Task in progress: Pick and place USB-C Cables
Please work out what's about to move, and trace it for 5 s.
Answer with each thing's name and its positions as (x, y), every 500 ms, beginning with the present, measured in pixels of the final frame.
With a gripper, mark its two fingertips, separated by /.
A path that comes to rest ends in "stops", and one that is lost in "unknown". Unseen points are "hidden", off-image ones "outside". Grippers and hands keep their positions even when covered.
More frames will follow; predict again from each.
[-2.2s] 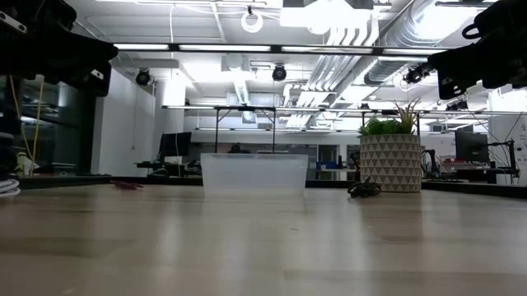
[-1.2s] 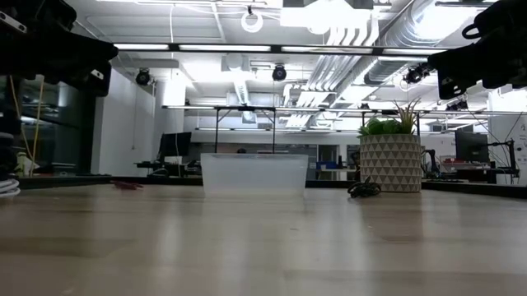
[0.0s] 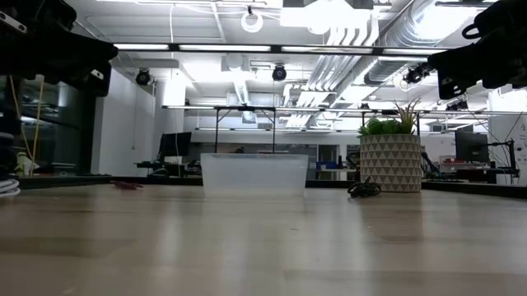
robot's right gripper: (430, 61)/(430, 61) (430, 61)/(430, 61) (430, 61)/(430, 61) (430, 61)/(430, 61) (430, 61)/(430, 61) (430, 61)/(430, 61) (429, 61)/(429, 61) (426, 62)/(426, 62) (427, 58)/(414, 72) (419, 18)/(408, 39) (365, 63)/(374, 71)

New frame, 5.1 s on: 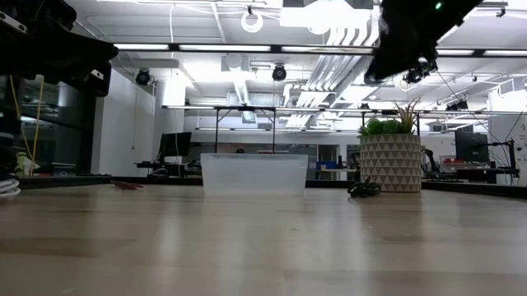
black coiled USB-C cable: (364, 189) (364, 189) (364, 189) (364, 189) (363, 190) (367, 168) (371, 146) (375, 123) (332, 79) (285, 56) (262, 115)
robot's right gripper: (366, 82)/(375, 84) (388, 158)/(375, 147) (381, 189)/(364, 178) (376, 198)/(357, 187) (375, 198)/(360, 191) (371, 193)/(370, 192) (396, 162)/(396, 162) (373, 126)/(373, 126) (341, 91)/(341, 91) (279, 55)/(279, 55) (252, 116)/(252, 116)

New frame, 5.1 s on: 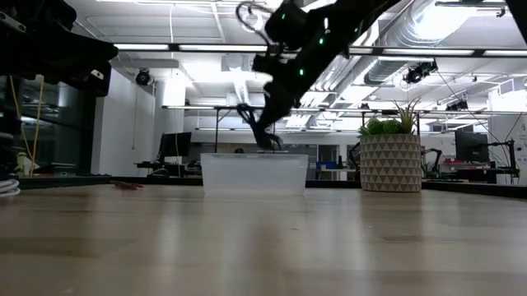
black coiled USB-C cable: (259, 129) (270, 150) (261, 144) (260, 146) (268, 162) (269, 177) (267, 183) stops
robot's right gripper: (257, 132)/(257, 132) (274, 154)/(274, 154) (264, 147)/(264, 147) (262, 146)/(262, 146) (272, 167)/(272, 167) (272, 177)/(272, 177) (270, 178)/(272, 175) (288, 126)/(289, 126) (341, 105)/(341, 111) (348, 42)/(348, 51) (345, 46)/(345, 55)

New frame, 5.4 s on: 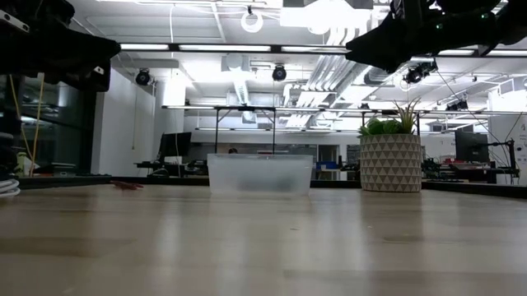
red coiled USB-C cable: (126, 185) (126, 185) (126, 185) (126, 185) (126, 185) (126, 185) (126, 182) (143, 157) (211, 76) (244, 92) (256, 134)
robot's left gripper: (119, 48)/(119, 48) (128, 25)/(127, 24) (158, 65)/(160, 62) (144, 130)/(137, 138) (133, 170)/(116, 177) (138, 184)/(121, 189) (129, 188)/(121, 190) (146, 165)/(146, 165) (223, 59)/(223, 59) (254, 53)/(254, 53) (271, 128)/(271, 128)

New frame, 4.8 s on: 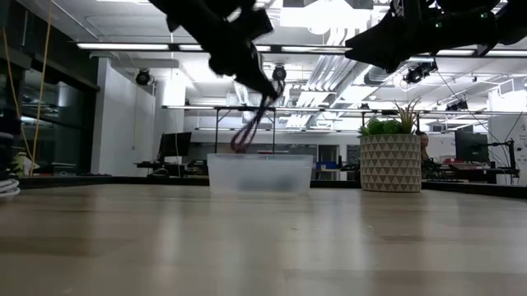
red coiled USB-C cable: (258, 117) (254, 160) (251, 167) (251, 175) (251, 180) (251, 185) stops
robot's left gripper: (272, 99)/(272, 99) (266, 151)/(266, 151) (262, 157)/(262, 158) (262, 156)/(260, 159) (261, 153)/(258, 159) (269, 117)/(268, 120) (250, 35)/(250, 25) (199, 16)/(195, 4) (196, 10)/outside stops

